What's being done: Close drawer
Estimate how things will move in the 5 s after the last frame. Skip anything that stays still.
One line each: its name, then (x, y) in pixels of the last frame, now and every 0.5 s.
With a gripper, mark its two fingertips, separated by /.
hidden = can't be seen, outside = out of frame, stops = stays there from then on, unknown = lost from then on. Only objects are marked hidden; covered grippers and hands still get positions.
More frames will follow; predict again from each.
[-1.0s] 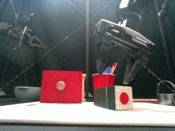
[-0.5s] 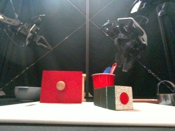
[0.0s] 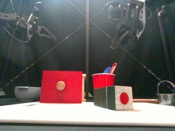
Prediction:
robot's left gripper: (54, 36)/(54, 36) (53, 35)/(53, 35) (53, 36)/(53, 36) (53, 36)/(53, 36) (52, 38)/(52, 38) (52, 38)/(52, 38) (52, 38)/(52, 38) (52, 38)/(52, 38) (52, 38)/(52, 38) (52, 38)/(52, 38) (50, 42)/(50, 42)
robot's right gripper: (113, 41)/(113, 42) (111, 30)/(111, 31) (113, 33)/(113, 34) (113, 33)/(113, 34) (114, 35)/(114, 36) (114, 35)/(114, 35) (114, 35)/(114, 36) (114, 35)/(114, 36) (114, 35)/(113, 36) (114, 35)/(113, 36) (115, 40)/(115, 40)

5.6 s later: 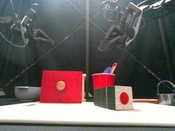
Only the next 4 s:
red drawer with wooden knob: (62, 87) (62, 87) (62, 87) (62, 87) (62, 87) (62, 87) (63, 87) (64, 88) (66, 88)
robot's left gripper: (51, 41)/(51, 41) (58, 47)/(58, 47) (67, 56)/(67, 56) (74, 74)/(74, 74) (72, 78)/(72, 78) (71, 79)/(71, 79) stops
robot's right gripper: (102, 42)/(102, 43) (97, 44)/(97, 45) (84, 53)/(84, 54) (78, 60)/(79, 61) (67, 73)/(67, 73) (64, 80)/(64, 80) (63, 78)/(63, 78) (66, 80)/(66, 80) (67, 80)/(67, 80)

